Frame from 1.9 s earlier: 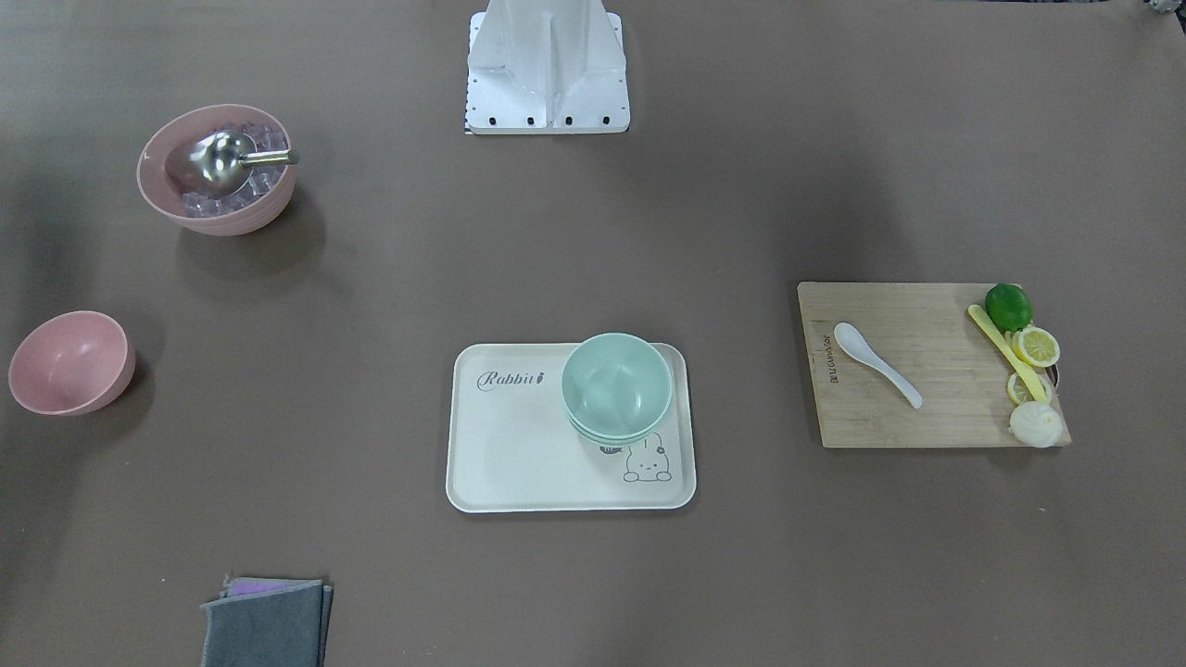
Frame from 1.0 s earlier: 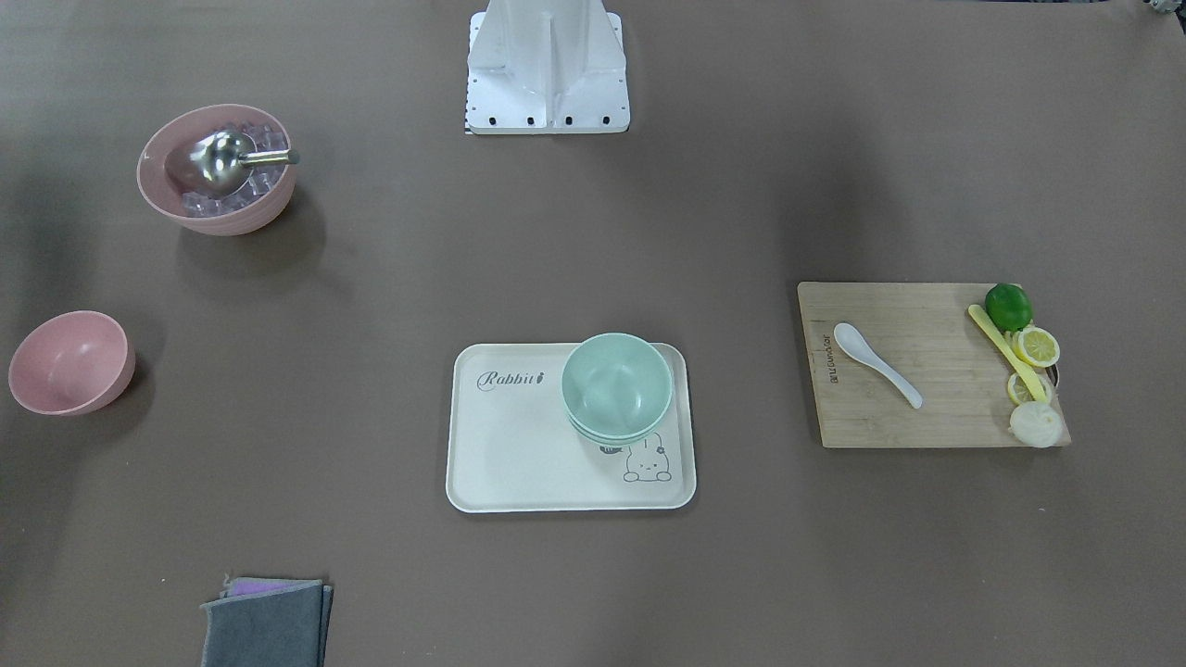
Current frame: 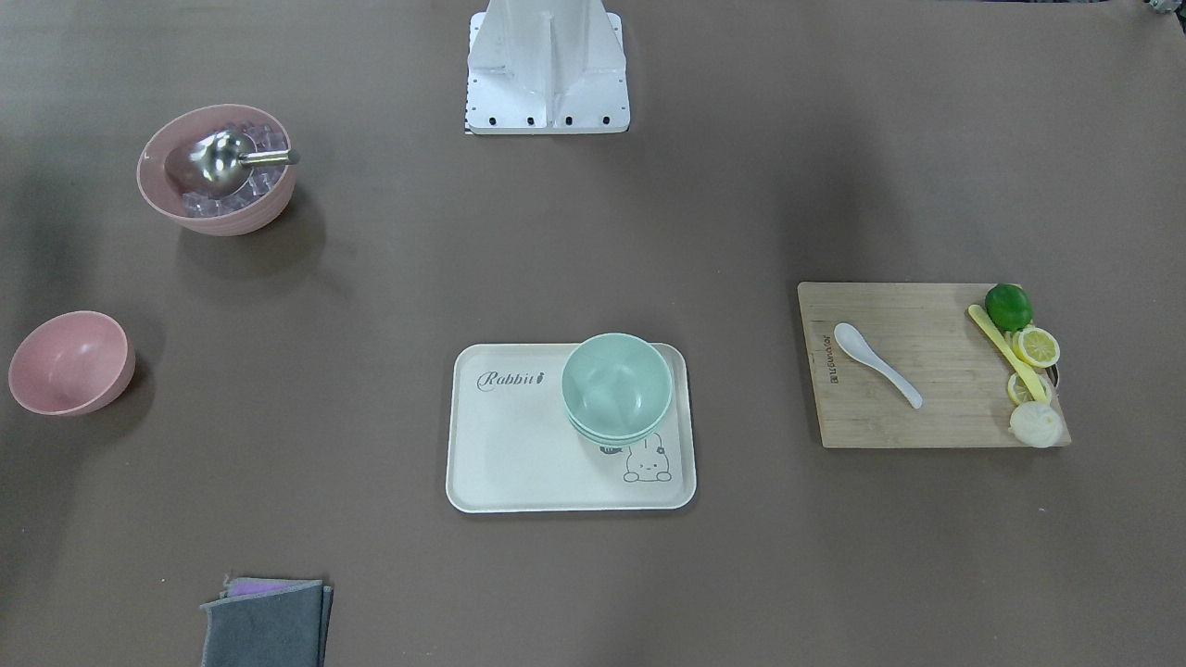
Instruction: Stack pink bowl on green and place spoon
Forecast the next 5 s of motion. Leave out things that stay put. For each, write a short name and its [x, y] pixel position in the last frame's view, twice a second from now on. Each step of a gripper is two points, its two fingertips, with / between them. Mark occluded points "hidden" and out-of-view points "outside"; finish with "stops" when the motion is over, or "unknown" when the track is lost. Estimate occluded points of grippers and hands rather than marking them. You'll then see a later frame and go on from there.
small pink bowl: [72, 363] [72, 363] [72, 363] [72, 363] [72, 363] [73, 363] [86, 366] [138, 378] [290, 368] [510, 342] [612, 340]
robot's left gripper: outside outside outside outside outside outside outside outside/[1136, 281] [1075, 329]/[1013, 345] [991, 344]/[937, 373] [953, 348]/[902, 378]
robot's right gripper: outside outside outside outside [36, 366]/outside [48, 367]/[9, 373] [36, 369]/[32, 369] [84, 385]/[80, 386] [295, 385]/[292, 386] [485, 336]/[481, 336] [575, 329]/[571, 328]

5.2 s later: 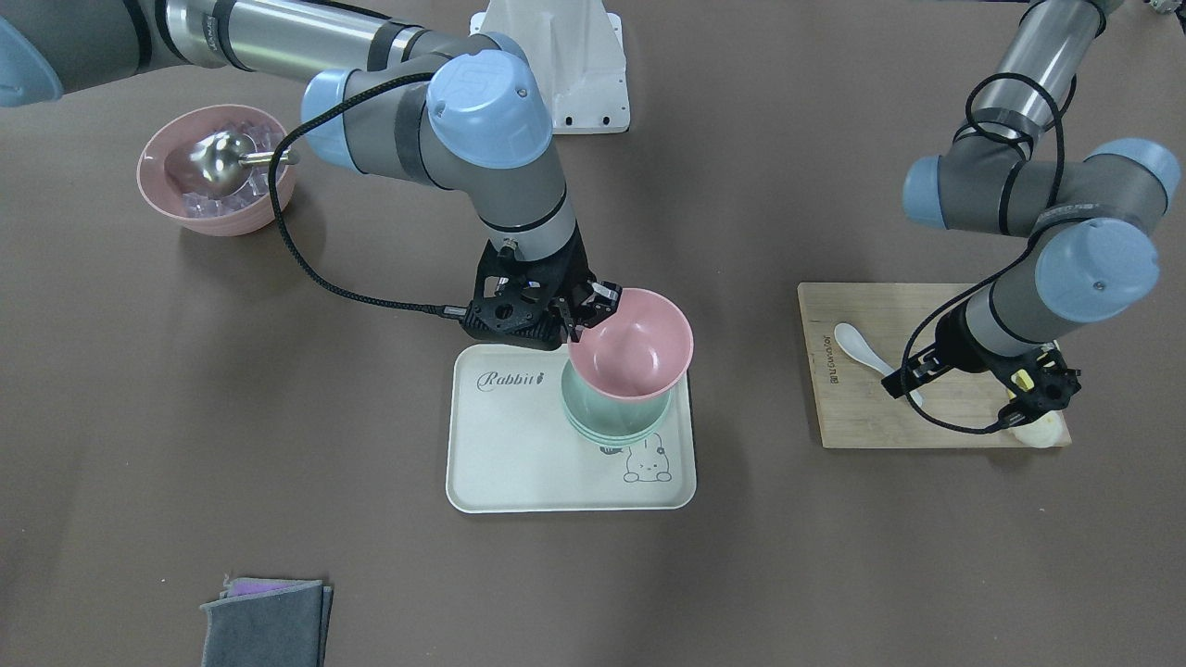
small pink bowl: [630, 345] [626, 356] [621, 368] [617, 380] stops
white spoon: [875, 363] [875, 362] [876, 361] [877, 359] [873, 356] [792, 361] [707, 372] [639, 400] [630, 404] stops
robot's left gripper: [940, 354]/[891, 385] [922, 354]/[877, 384] [907, 351]/[869, 377] [893, 359]/[877, 370] [871, 363]/[867, 365] [788, 371]/[785, 373] [708, 375]/[704, 377] [660, 381]/[646, 388] [812, 363]/[756, 377] [1074, 332]/[1007, 323] outside/[1137, 276]
robot's right gripper: [578, 336]/[574, 335] [576, 349]/[572, 349] [576, 352]/[573, 351] [584, 361]/[541, 354] [494, 354]/[423, 346] [308, 373]/[236, 370] [161, 373]/[86, 379] [125, 367]/[49, 374] [101, 373]/[23, 381] outside outside

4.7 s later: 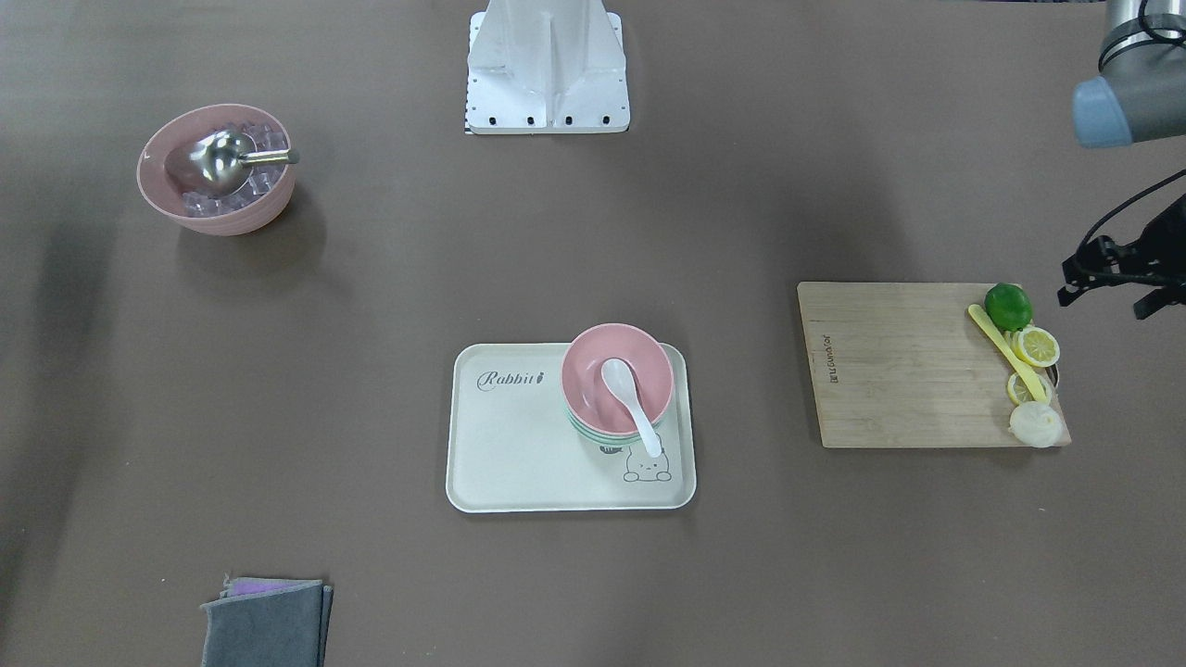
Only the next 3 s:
robot's left gripper: [1132, 314]/[1062, 302] outside/[1160, 271] outside/[1171, 268] stops

